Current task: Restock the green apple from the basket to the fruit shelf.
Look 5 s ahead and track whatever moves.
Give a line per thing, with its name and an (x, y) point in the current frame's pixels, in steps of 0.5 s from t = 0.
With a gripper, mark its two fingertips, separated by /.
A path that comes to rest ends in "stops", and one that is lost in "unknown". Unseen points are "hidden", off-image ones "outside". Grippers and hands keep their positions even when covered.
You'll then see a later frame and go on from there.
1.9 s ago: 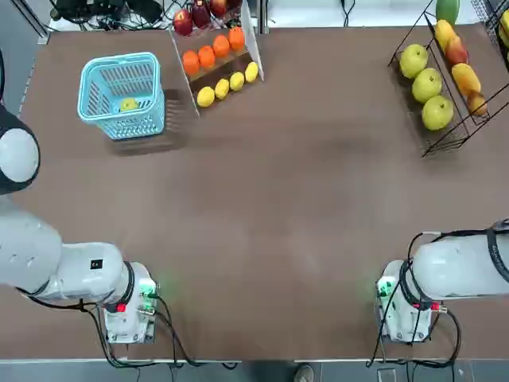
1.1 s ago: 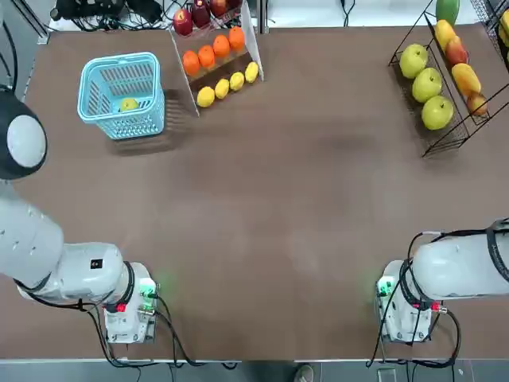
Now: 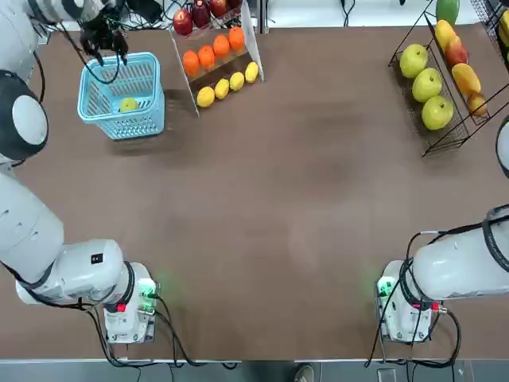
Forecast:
green apple: (129, 107) (129, 107) (129, 107) (129, 107) (129, 107) (129, 107) (129, 107) (129, 107) (128, 105) (120, 89) (118, 68)
left gripper: (102, 64)/(126, 63) (107, 89)/(129, 88) (114, 99)/(135, 95) (113, 103)/(134, 100) (113, 104)/(134, 101) (114, 104)/(134, 100) (115, 104)/(136, 100) (118, 107)/(138, 103) (118, 107)/(139, 103) (110, 91)/(132, 86) (107, 71)/(129, 64)
right gripper: (401, 4)/(399, 0) (383, 20)/(383, 2) (367, 35)/(367, 18) (350, 42)/(345, 22) (333, 41)/(328, 19) (326, 37)/(320, 14) (318, 42)/(312, 18) (317, 46)/(310, 23) (314, 49)/(309, 25) stops

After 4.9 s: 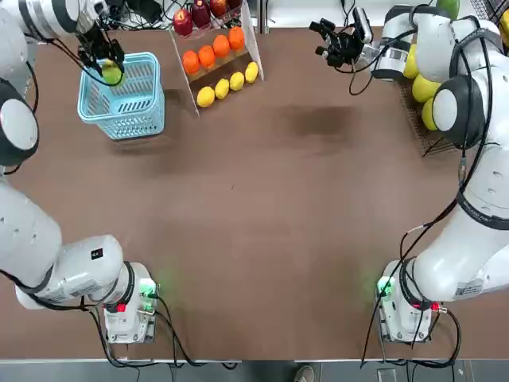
green apple: (112, 72) (144, 49) (190, 53) (235, 57) (265, 61) (273, 64) (280, 67) (285, 68) (290, 64) (317, 46) (339, 33)
left gripper: (101, 75)/(123, 70) (132, 56)/(150, 38) (179, 62)/(196, 41) (226, 68)/(241, 43) (257, 73)/(272, 46) (265, 77)/(280, 50) (272, 80)/(288, 53) (275, 83)/(292, 54) (272, 79)/(290, 48) (236, 57)/(260, 31) (173, 35)/(198, 15)
right gripper: (316, 50)/(310, 25) (316, 51)/(309, 26) (307, 62)/(301, 38) (298, 74)/(293, 50) (292, 81)/(289, 57) (289, 81)/(288, 58) (286, 82)/(287, 58) (285, 81)/(287, 58) (291, 76)/(293, 56) (319, 56)/(321, 38) (339, 43)/(339, 24)

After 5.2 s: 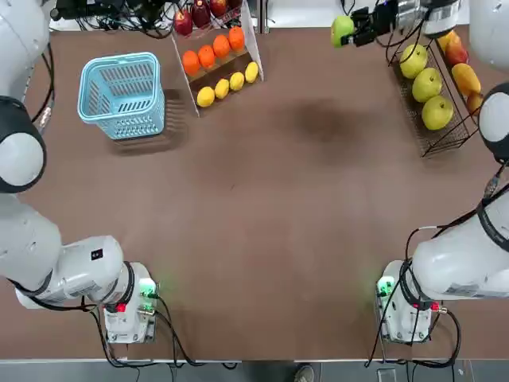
green apple: (344, 31) (384, 16) (430, 9) hidden hidden hidden hidden hidden hidden (501, 1) (497, 5)
left gripper: (146, 28)/(169, 10) (119, 36)/(146, 26) (107, 25)/(135, 17) (97, 16)/(125, 9) outside outside outside outside outside outside outside
right gripper: (342, 41)/(340, 22) (378, 25)/(379, 7) (422, 13)/(425, 0) outside outside outside outside outside outside outside outside

